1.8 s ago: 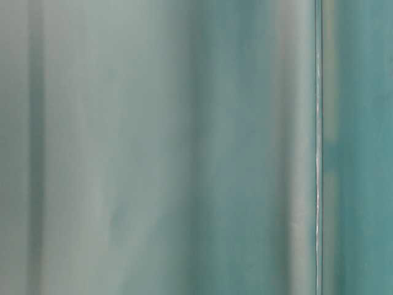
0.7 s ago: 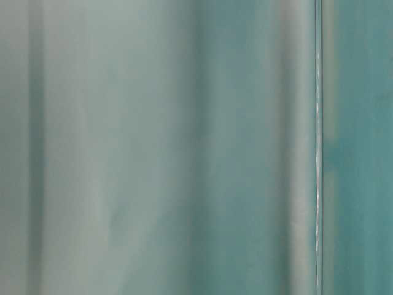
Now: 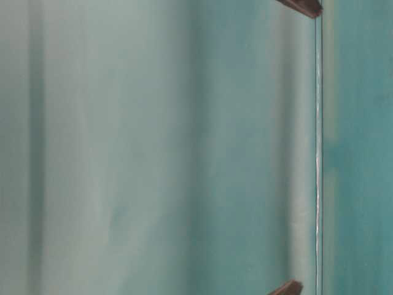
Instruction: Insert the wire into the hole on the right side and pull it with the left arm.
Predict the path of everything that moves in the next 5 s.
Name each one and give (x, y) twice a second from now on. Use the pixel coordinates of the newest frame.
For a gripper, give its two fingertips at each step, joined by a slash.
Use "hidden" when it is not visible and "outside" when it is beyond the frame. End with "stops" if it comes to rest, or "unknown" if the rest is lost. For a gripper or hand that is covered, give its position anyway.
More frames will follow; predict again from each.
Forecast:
thin white wire: hidden hidden hidden hidden hidden hidden hidden hidden (331, 72) (341, 68) (362, 59)
left gripper: (298, 284)/(322, 294) (316, 266)/(342, 286) (319, 261)/(345, 280) (319, 261)/(345, 280) (319, 261)/(345, 280) (319, 261)/(345, 280) (319, 261)/(345, 280) (314, 257)/(339, 275) (308, 252)/(331, 270) (310, 250)/(334, 277) (360, 245)/(388, 286)
right gripper: (318, 13)/(344, 0) (370, 39)/(392, 22) (392, 60)/(392, 40) outside outside outside (392, 74)/(392, 71) (360, 70)/(363, 67) (325, 64)/(331, 61) (335, 52)/(341, 48) (358, 24)/(366, 20)

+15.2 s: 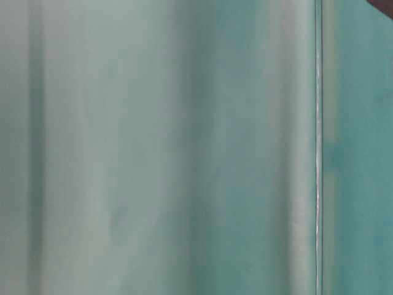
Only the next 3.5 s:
right gripper: outside outside (382, 57)/(392, 57) (360, 55)/(388, 55) (346, 59)/(377, 58) (341, 58)/(372, 58) (340, 57)/(370, 56) (338, 55)/(368, 54)

